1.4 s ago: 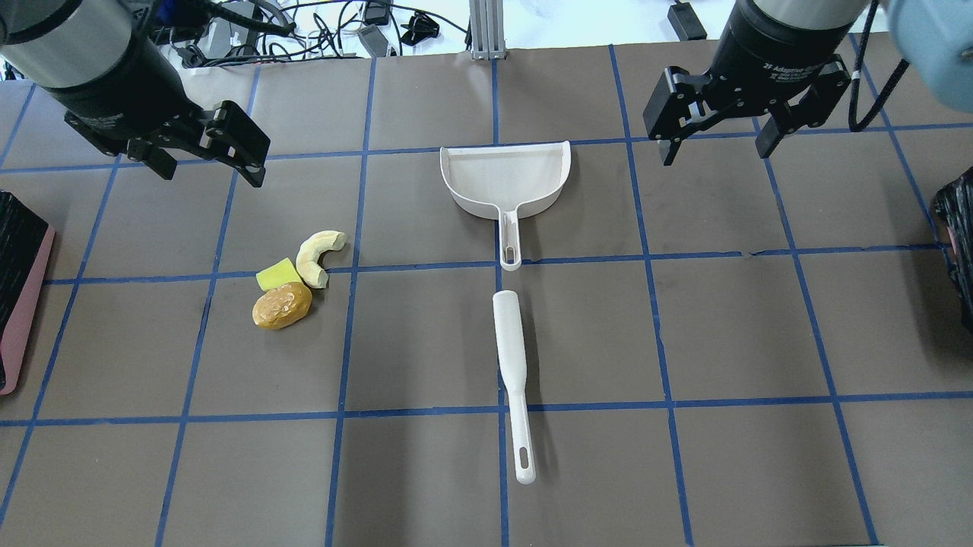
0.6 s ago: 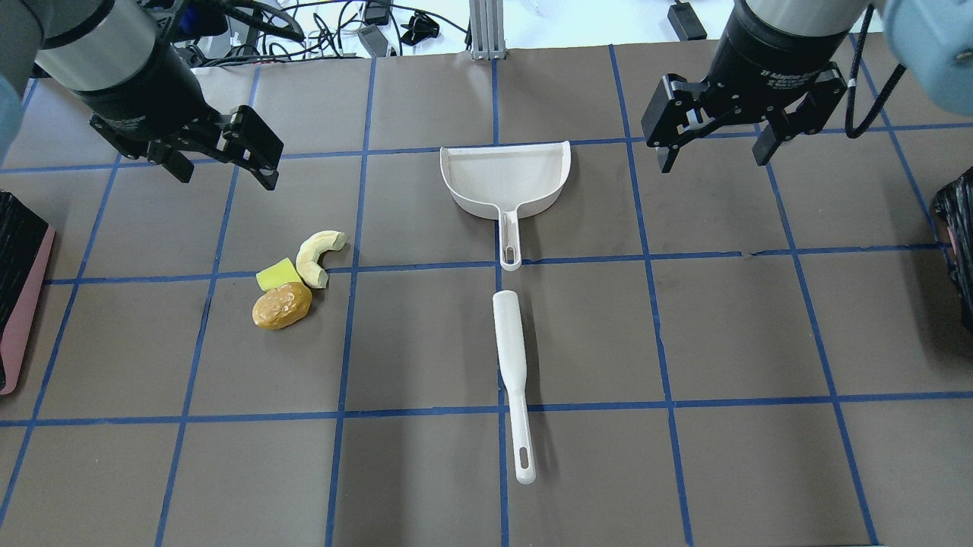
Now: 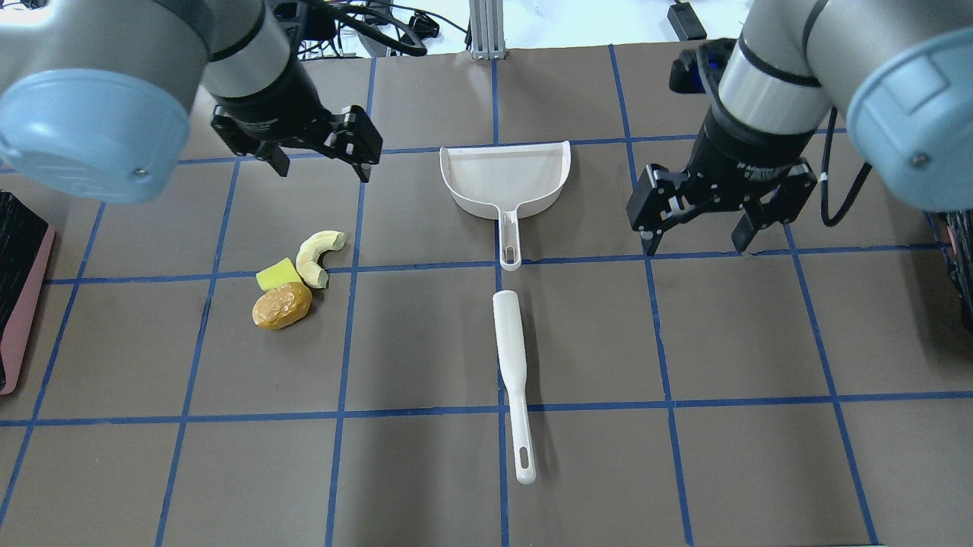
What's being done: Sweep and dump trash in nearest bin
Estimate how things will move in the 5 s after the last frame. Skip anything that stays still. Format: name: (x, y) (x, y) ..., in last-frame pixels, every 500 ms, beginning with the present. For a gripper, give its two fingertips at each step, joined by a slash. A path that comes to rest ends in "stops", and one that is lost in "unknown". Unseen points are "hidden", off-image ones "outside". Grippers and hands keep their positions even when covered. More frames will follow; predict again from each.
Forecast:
robot's left gripper: (289, 172)/(364, 176) (379, 187)/(448, 190) (429, 198)/(491, 196) (470, 229)/(528, 224) (494, 251)/(550, 246) (498, 259)/(545, 257) (504, 269)/(535, 268) (517, 267)/(523, 267) (514, 270)/(532, 269) (498, 269)/(553, 266) (506, 270)/(546, 267)
robot's right gripper: (651, 249)/(734, 246) (650, 378)/(730, 376) (654, 403)/(733, 406) (650, 409)/(727, 416) (616, 421)/(689, 425) (595, 416)/(666, 426) (554, 403)/(621, 410) (527, 414)/(590, 415) (515, 420)/(577, 420) (503, 432)/(562, 429) (504, 440)/(556, 436)

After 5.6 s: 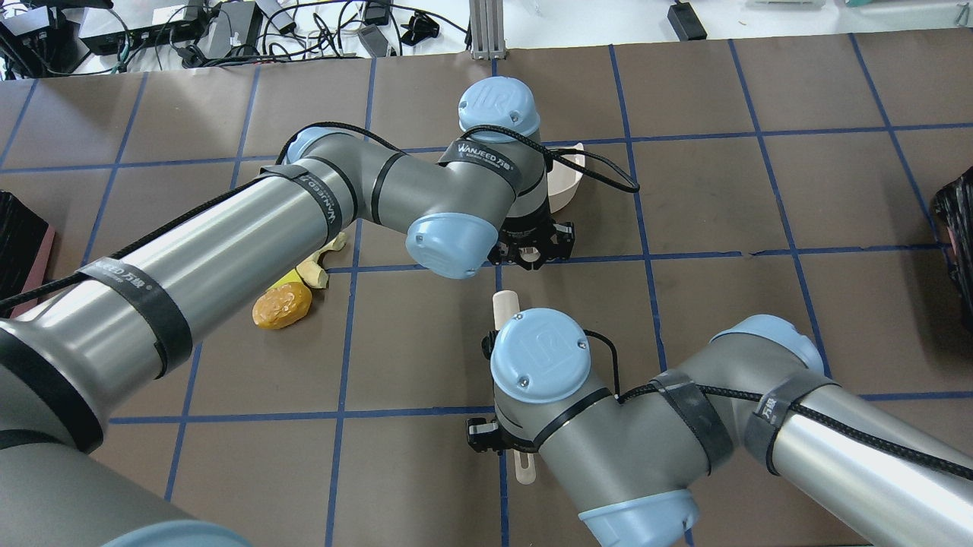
white dustpan: (520, 191) (521, 191) (521, 191) (521, 191) (522, 191) (526, 191) (504, 163) (471, 122) (382, 94) (287, 144) (202, 216)
white brush: (514, 378) (514, 378) (514, 378) (514, 378) (514, 378) (511, 380) (524, 376) (544, 369) (575, 335) (574, 292) (551, 269)
robot's left gripper: (527, 269)/(537, 268) (524, 267)/(542, 266) (505, 267)/(559, 261) (509, 270)/(556, 264) (518, 271)/(556, 265) (528, 271)/(548, 267) (520, 254)/(542, 251) (447, 191)/(469, 189) (317, 160)/(338, 163) (166, 187)/(181, 198) (46, 242)/(50, 258)
robot's right gripper: (501, 447)/(547, 443) (501, 450)/(542, 446) (504, 452)/(533, 450) (505, 452)/(534, 449) (507, 452)/(532, 450) (511, 452)/(530, 451) (517, 453)/(536, 452) (539, 443)/(559, 442) (567, 406)/(587, 408) (563, 353)/(582, 355) (540, 329)/(560, 330)

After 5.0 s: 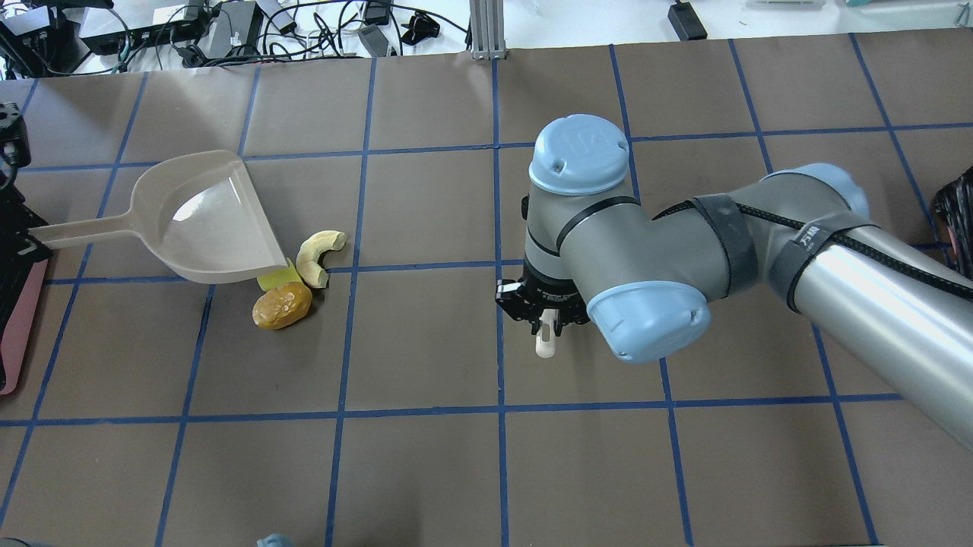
white dustpan: (195, 222) (165, 263) (164, 285) (170, 283) (173, 281) stops
white brush: (549, 267) (515, 270) (489, 283) (450, 326) (400, 357) (344, 351) (324, 343) (305, 336) (287, 328) (280, 325) (274, 324)
robot's left gripper: (40, 245)/(43, 262) (5, 275)/outside (21, 280)/(13, 299) (35, 281)/(28, 300) (42, 281)/(35, 299) (44, 281)/(38, 299) stops
robot's right gripper: (537, 329)/(556, 331) (498, 330)/(517, 331) (489, 332)/(508, 333) (442, 384)/(462, 384) (386, 422)/(406, 422) (341, 412)/(360, 415) (311, 390)/(328, 396) (298, 377)/(314, 383) (285, 381)/(301, 388) (279, 394)/(296, 399) (263, 387)/(280, 390)

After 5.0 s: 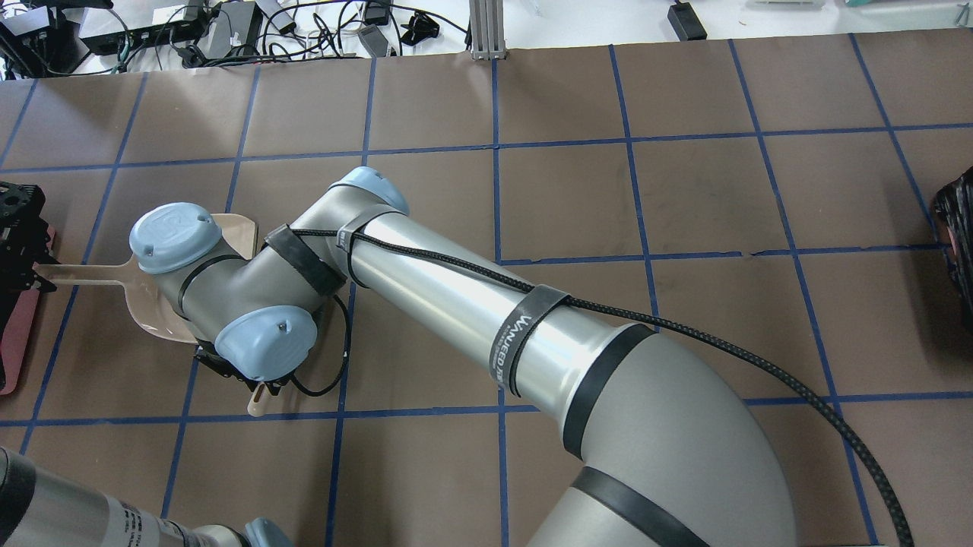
white dustpan: (179, 278) (179, 278) (179, 278) (180, 278) (180, 278) (181, 278) (181, 278) (181, 278) (181, 278) (154, 273) (129, 267)
white brush: (274, 324) (240, 314) (230, 311) (249, 297) (278, 267) (307, 237) (295, 246) (281, 257) (266, 268) (381, 223) (489, 194)
pale curved banana piece: hidden hidden hidden hidden hidden (252, 236) (236, 245) (219, 256) (201, 266) (172, 261) (148, 255)
yellow sponge piece: hidden hidden hidden hidden hidden (193, 260) (187, 263) (181, 266) (174, 269) (144, 261) (117, 253)
golden brown bread roll: hidden hidden hidden (194, 305) (195, 305) (196, 304) (192, 308) (188, 312) (184, 316) (158, 312) (136, 308)
robot's left gripper: (51, 279)/(45, 296) (51, 278)/(45, 296) (51, 278)/(45, 296) (52, 278)/(45, 296) (52, 278)/(46, 296) (55, 277)/(49, 295) (56, 278)/(50, 295) (57, 278)/(50, 295) (56, 277)/(50, 295) (38, 268)/(31, 286) outside
robot's right gripper: (260, 386)/(278, 389) (232, 376)/(251, 377) (235, 383)/(254, 377) (261, 371)/(280, 363) (290, 325)/(310, 325) (301, 299)/(320, 300) (268, 327)/(287, 327) (253, 357)/(271, 350) (271, 341)/(289, 336) (363, 271)/(383, 271) (481, 252)/(500, 255)

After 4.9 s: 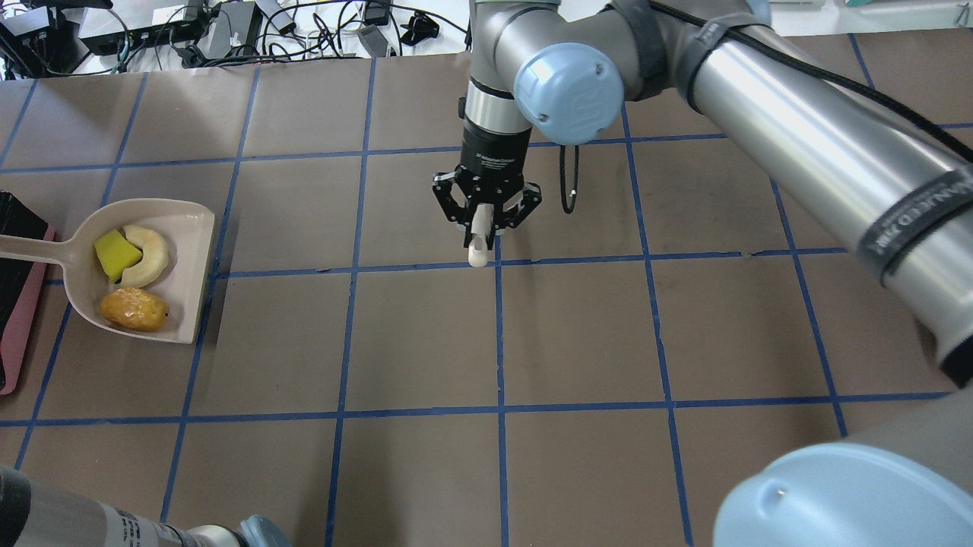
white dustpan: (129, 267) (128, 263) (127, 258) (141, 236) (139, 225) (113, 229) (82, 236) (55, 238) (29, 241) (3, 243) hidden
white brush: (488, 181) (491, 247) (495, 312) (494, 353) (497, 364) stops
pale curved banana piece: (148, 255) (148, 252) (149, 249) (161, 228) (158, 218) (131, 222) (103, 228) hidden hidden hidden hidden
yellow sponge piece: (117, 254) (116, 251) (116, 248) (129, 228) (126, 220) (99, 225) (70, 231) hidden hidden hidden hidden
golden brown bread roll: (134, 308) (144, 306) (154, 304) (176, 283) (178, 269) (156, 270) (132, 275) hidden hidden hidden hidden
robot's right gripper: (466, 246)/(485, 248) (473, 328)/(493, 329) (489, 388)/(508, 388) (490, 420)/(510, 419) (494, 435)/(513, 434) (490, 429)/(509, 428) (492, 427)/(511, 426) (495, 431)/(514, 430) stops

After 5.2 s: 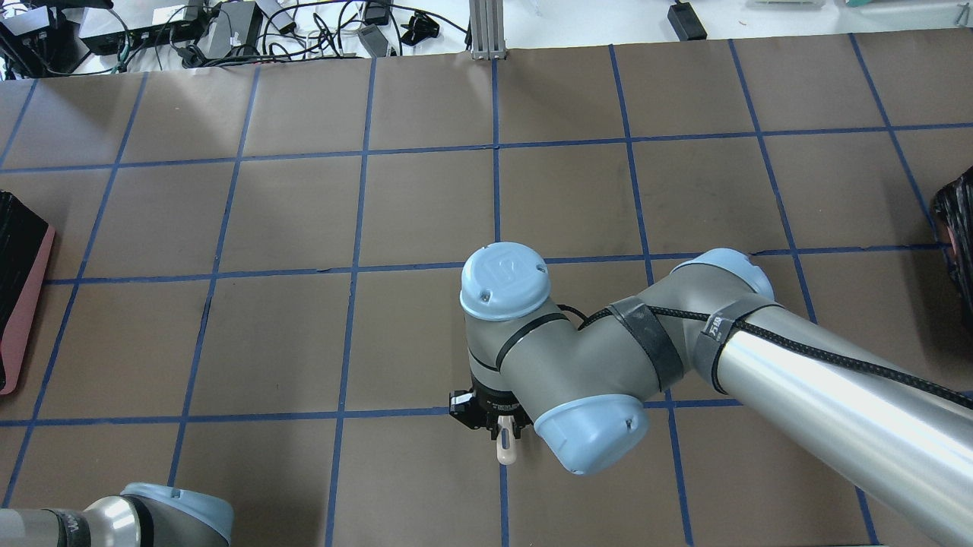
white dustpan: hidden hidden hidden hidden hidden (9, 205) (59, 164) (160, 133) (284, 126) (407, 119) (448, 120)
robot's left gripper: outside outside outside outside outside outside outside (9, 89)/(24, 96) (216, 81)/(233, 84) (333, 103)/(352, 106) (391, 131)/(412, 133)
robot's right gripper: (496, 434)/(515, 433) (491, 432)/(518, 431) (479, 427)/(525, 425) (457, 381)/(516, 379) (462, 328)/(529, 329) (512, 255)/(581, 256) (599, 181)/(678, 182) (641, 175)/(727, 172) (647, 174)/(733, 171) stops

